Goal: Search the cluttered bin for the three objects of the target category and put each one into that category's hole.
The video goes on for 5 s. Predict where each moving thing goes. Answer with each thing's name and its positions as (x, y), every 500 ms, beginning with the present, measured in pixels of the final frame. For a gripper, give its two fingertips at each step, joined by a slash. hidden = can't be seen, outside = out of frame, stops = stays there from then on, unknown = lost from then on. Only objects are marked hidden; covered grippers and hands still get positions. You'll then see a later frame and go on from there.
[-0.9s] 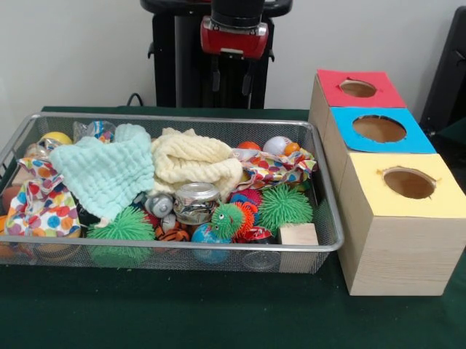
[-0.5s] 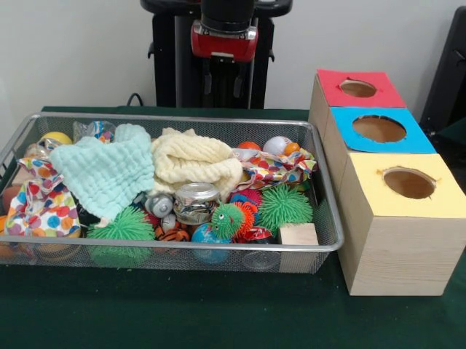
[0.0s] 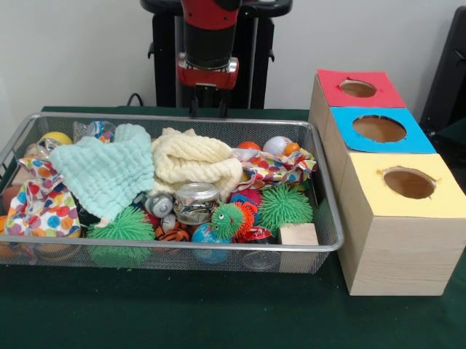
gripper: (216, 116)/(194, 114) (210, 128)/(189, 127) (193, 128)/(172, 126) (175, 125)/(154, 122) (165, 111)/(143, 108) (147, 115)/(125, 111) (128, 130)/(105, 126) (121, 134)/(98, 130) (118, 140)/(94, 137) (115, 139)/(90, 135) (108, 138)/(83, 133)

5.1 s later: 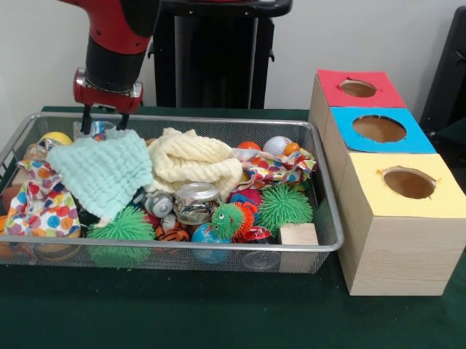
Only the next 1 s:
gripper: (109, 138)/(84, 134) (109, 159)/(85, 156) (93, 170)/(70, 166)

